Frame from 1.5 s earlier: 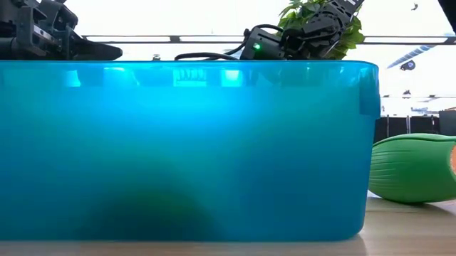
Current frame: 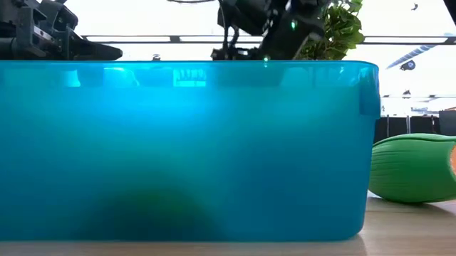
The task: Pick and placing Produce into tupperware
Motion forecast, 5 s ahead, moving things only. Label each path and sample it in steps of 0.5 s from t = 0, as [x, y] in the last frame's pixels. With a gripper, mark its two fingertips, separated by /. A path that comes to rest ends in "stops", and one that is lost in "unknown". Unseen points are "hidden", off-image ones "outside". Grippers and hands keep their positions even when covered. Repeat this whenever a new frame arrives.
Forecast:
light green toy vegetable: hidden hidden hidden [189, 59] [191, 65] [194, 70] hidden hidden hidden hidden hidden
robot's right gripper: [220, 135]/[228, 132] [199, 85]/[207, 89] [196, 50]/[202, 60] [186, 70]/[190, 83] [190, 89]/[193, 100] [189, 91]/[192, 102] [194, 109]/[197, 117] [176, 86]/[181, 97] [222, 71]/[223, 86] outside/[263, 18] outside/[350, 20]

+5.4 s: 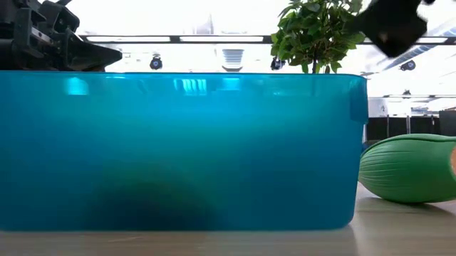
robot's left gripper: [116, 59]/[116, 59] [117, 64]/[117, 64] [118, 67]/[118, 67] [118, 70]/[118, 70] [120, 74]/[120, 74] stops
robot's right gripper: outside/[346, 28] [359, 32]/[370, 71] [375, 12]/[403, 41] [365, 69]/[394, 81] [379, 115]/[427, 119] [361, 116]/[414, 120] [364, 167]/[421, 167] [377, 196]/[433, 192] [379, 198]/[431, 194] [387, 197]/[421, 195] [388, 197]/[419, 192]

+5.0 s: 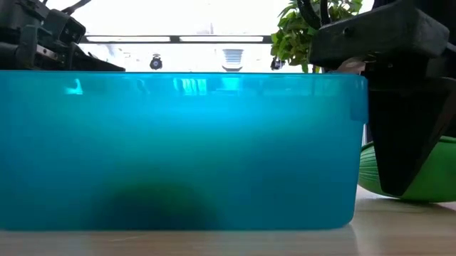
toy corn in green husk: [415, 168] [400, 98] [345, 87] [291, 76] [269, 69] [264, 135] [264, 182] stops
robot's left gripper: [120, 75]/[120, 75] [120, 75]/[120, 75] [120, 75]/[120, 75] [123, 76]/[123, 76] [124, 77]/[124, 77] [124, 77]/[124, 77] [126, 60]/[126, 60] [126, 58]/[126, 58] [126, 62]/[126, 62] [127, 68]/[127, 68] [127, 68]/[127, 68]
robot's right gripper: [388, 197]/[419, 192] [362, 125]/[386, 129] [301, 30]/[316, 57] [246, 50]/[269, 74] [240, 85]/[265, 100] [223, 69]/[255, 96] [164, 11]/[197, 29] outside outside [261, 53]/[265, 63] [208, 118]/[212, 115]

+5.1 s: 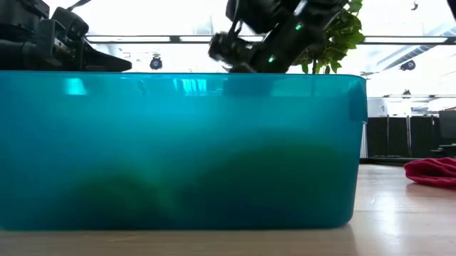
purple toy eggplant: hidden hidden hidden hidden hidden hidden hidden [194, 75] [198, 44] [210, 25] [234, 47]
robot's left gripper: [128, 68]/[128, 68] [128, 67]/[128, 67] [128, 66]/[128, 66] [128, 66]/[128, 66] [128, 66]/[128, 66] [128, 66]/[128, 66] [128, 66]/[128, 66] [128, 66]/[128, 66] [128, 66]/[128, 66] [128, 61]/[128, 61] [128, 46]/[128, 46]
robot's right gripper: [204, 126]/[209, 122] [209, 147]/[211, 145] [210, 164]/[211, 159] [209, 177]/[210, 170] [202, 168]/[203, 163] [203, 167]/[203, 163] [202, 163]/[203, 161] [197, 108]/[197, 109] [199, 38]/[196, 45] [210, 24]/[209, 35] [230, 46]/[228, 61]

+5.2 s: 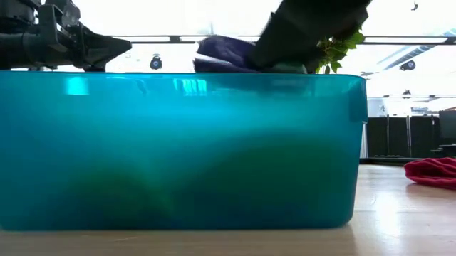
purple toy eggplant: [246, 62] [251, 71] hidden hidden hidden hidden hidden hidden hidden hidden hidden
robot's left gripper: [128, 47]/[128, 47] [128, 47]/[128, 47] [128, 48]/[128, 48] [128, 49]/[128, 49] [130, 57]/[130, 57] [131, 56]/[131, 56] [132, 57]/[132, 57] [131, 60]/[128, 59] [130, 56]/[116, 44] [113, 89]/[100, 80] [91, 149]/[78, 146]
robot's right gripper: [246, 70]/[243, 82] [252, 78]/[248, 90] [244, 62]/[238, 88] outside outside outside [327, 27]/[327, 27] [318, 26]/[318, 26] [308, 28]/[308, 28] [308, 55]/[308, 55] [303, 38]/[303, 38]

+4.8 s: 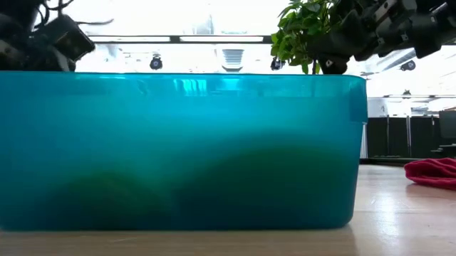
robot's left gripper: [111, 104]/[98, 96] [94, 152]/[82, 150] [92, 158]/[78, 157] [93, 174]/[79, 175] [91, 171]/[85, 171] [89, 161]/[85, 161] [104, 97]/[100, 95] [117, 49]/[110, 45] [137, 82]/[130, 80] [138, 82]/[130, 79] [142, 81]/[118, 69]
robot's right gripper: [305, 49]/[305, 49] [300, 32]/[300, 32] [301, 33]/[301, 33] [301, 33]/[301, 33] [301, 33]/[301, 33] [301, 34]/[301, 34] [301, 34]/[301, 34] stops

